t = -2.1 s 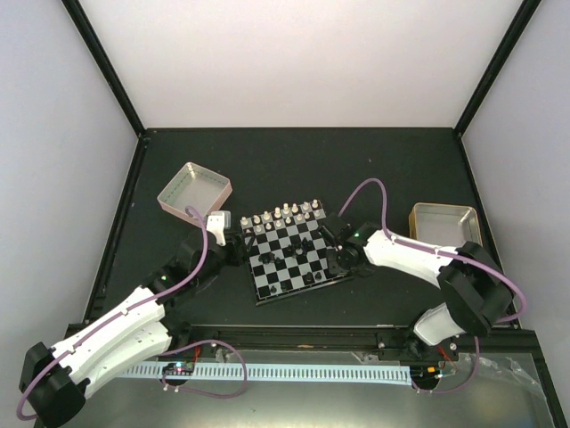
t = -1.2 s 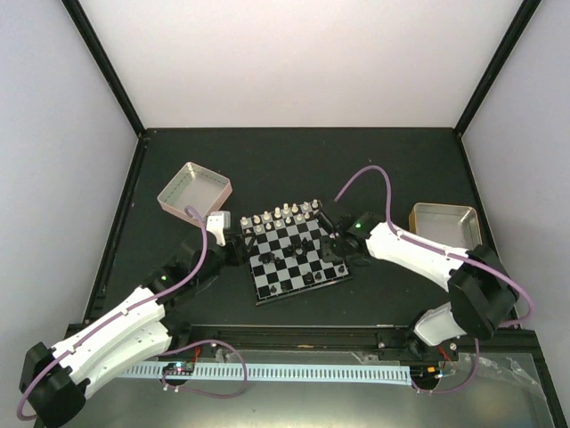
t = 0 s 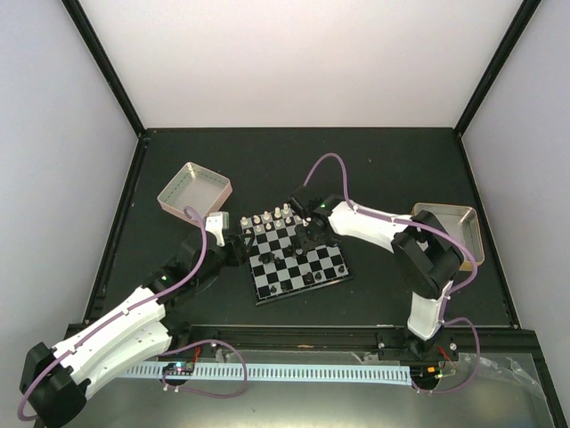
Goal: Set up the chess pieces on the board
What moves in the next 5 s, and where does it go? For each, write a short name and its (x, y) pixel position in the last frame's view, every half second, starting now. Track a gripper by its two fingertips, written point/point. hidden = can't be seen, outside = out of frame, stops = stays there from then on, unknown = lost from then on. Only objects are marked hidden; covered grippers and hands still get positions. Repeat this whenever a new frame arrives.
black pawn: (305, 247) (322, 253) (332, 258) stops
black pawn: hidden (305, 241) (305, 241) (305, 241) (305, 241) (305, 241) (306, 241) (311, 243) (319, 251) (324, 259) (325, 260)
right gripper: (303, 249)/(310, 246) (319, 256)/(326, 253) (327, 262)/(335, 259) (328, 263)/(338, 260) (315, 250)/(323, 248) (303, 243)/(311, 240) (302, 243)/(309, 240) (308, 245)/(315, 243) (316, 253)/(323, 251) (320, 262)/(327, 259) (320, 264)/(327, 260)

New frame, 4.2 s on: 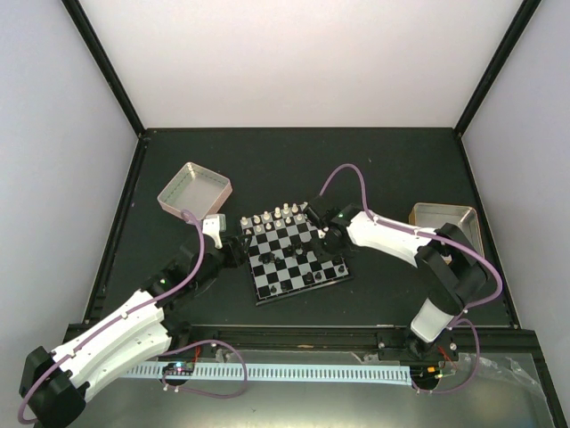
black pawn: (299, 251) (299, 251) (299, 251) (299, 251) (299, 251) (299, 251) (299, 251) (299, 251) (311, 260) (314, 264) (314, 265)
right gripper: (320, 260)/(327, 258) (320, 263)/(327, 259) (320, 265)/(327, 261) (316, 262)/(324, 259) (299, 253)/(307, 250) (296, 254)/(304, 252) (297, 255)/(303, 252) (297, 255)/(303, 252) (308, 263)/(315, 260) (310, 268)/(318, 264) (303, 263)/(311, 260)

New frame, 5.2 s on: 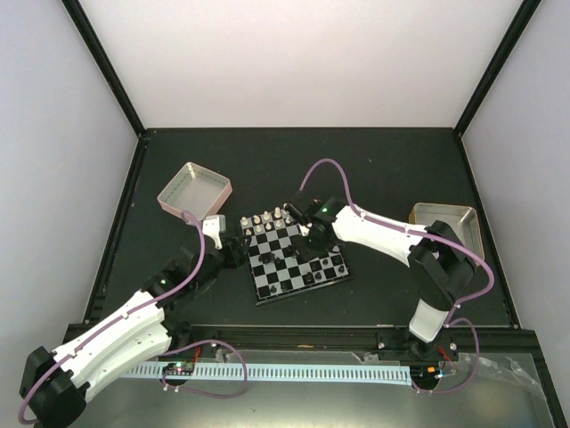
black pawn: (295, 249) (295, 249) (295, 249) (295, 249) (299, 258) (303, 267) stops
right gripper: (300, 261)/(308, 259) (291, 252)/(299, 250) (290, 252)/(298, 250) (291, 252)/(297, 250) (296, 261)/(302, 259) (299, 269)/(306, 267) (298, 270)/(307, 268) (296, 261)/(305, 259) (294, 248)/(302, 247) stops

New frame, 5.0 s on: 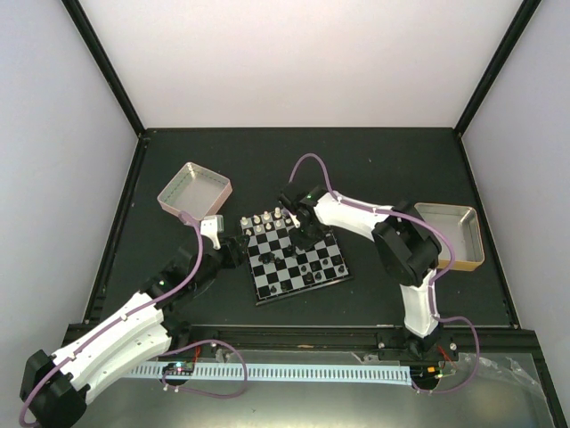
black pawn: (299, 245) (299, 245) (299, 245) (299, 240) (296, 232) (290, 228) (287, 223) (285, 224) (286, 224) (285, 226) (278, 239)
left gripper: (249, 236)/(246, 254) (249, 236)/(246, 254) (249, 236)/(246, 254) (252, 238)/(250, 253) (261, 240)/(264, 251) (271, 238)/(280, 246) (278, 231)/(286, 239) (283, 226)/(288, 232) (284, 226)/(288, 231) (283, 226)/(287, 231) (277, 238)/(279, 242)
right gripper: (293, 244)/(302, 250) (294, 243)/(304, 251) (294, 243)/(302, 250) (295, 238)/(301, 244) (294, 229)/(297, 236) (289, 226)/(290, 231) (285, 221)/(287, 226) (284, 221)/(286, 227) (285, 221)/(287, 227) (286, 220)/(288, 231) (296, 219)/(298, 234)

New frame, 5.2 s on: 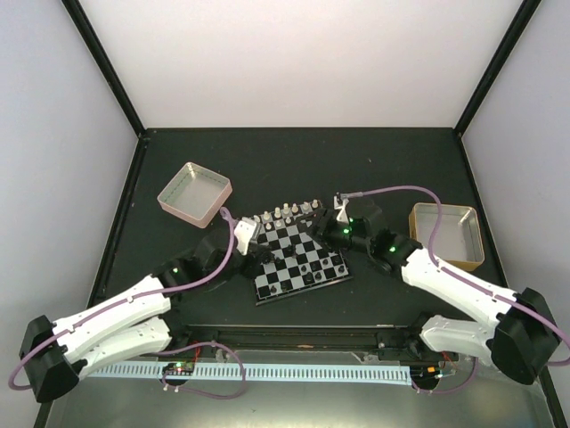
black pawn: (271, 254) (259, 277) (261, 280) stops
black pawn: (264, 259) hidden hidden hidden hidden hidden (264, 259) (264, 259) (264, 261) (270, 273) (273, 278)
left gripper: (270, 251)/(272, 257) (257, 278)/(262, 278) (258, 282)/(263, 280) (260, 283)/(266, 281) (261, 277)/(267, 274) (261, 269)/(268, 266) (262, 261)/(269, 258) (262, 260)/(268, 258) (262, 262)/(268, 260) (268, 276)/(274, 273) (270, 281)/(276, 279)
right gripper: (305, 218)/(307, 234) (315, 220)/(313, 237) (317, 221)/(315, 238) (319, 221)/(316, 239) (320, 221)/(317, 239) (321, 221)/(317, 239) (321, 221)/(318, 239) (322, 221)/(318, 239) (322, 221)/(318, 239) (323, 222)/(319, 240) (329, 222)/(324, 239)

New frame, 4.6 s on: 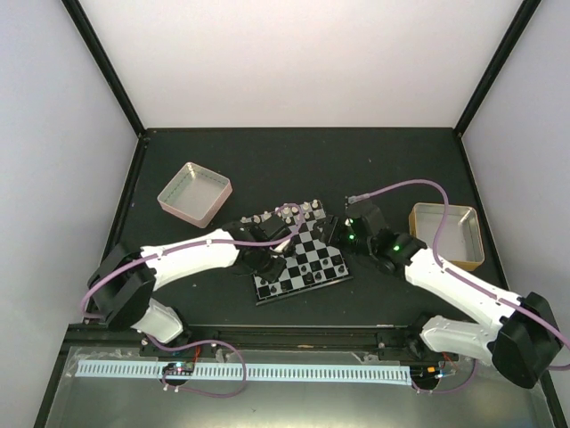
left gripper: (270, 280)/(276, 277) (270, 282)/(276, 279) (267, 275)/(275, 273) (264, 265)/(272, 262) (265, 263)/(272, 260) (266, 264)/(273, 261) (256, 262)/(263, 258) (220, 263)/(228, 257) (206, 249)/(215, 243) (205, 245)/(214, 238) (205, 243)/(214, 236)

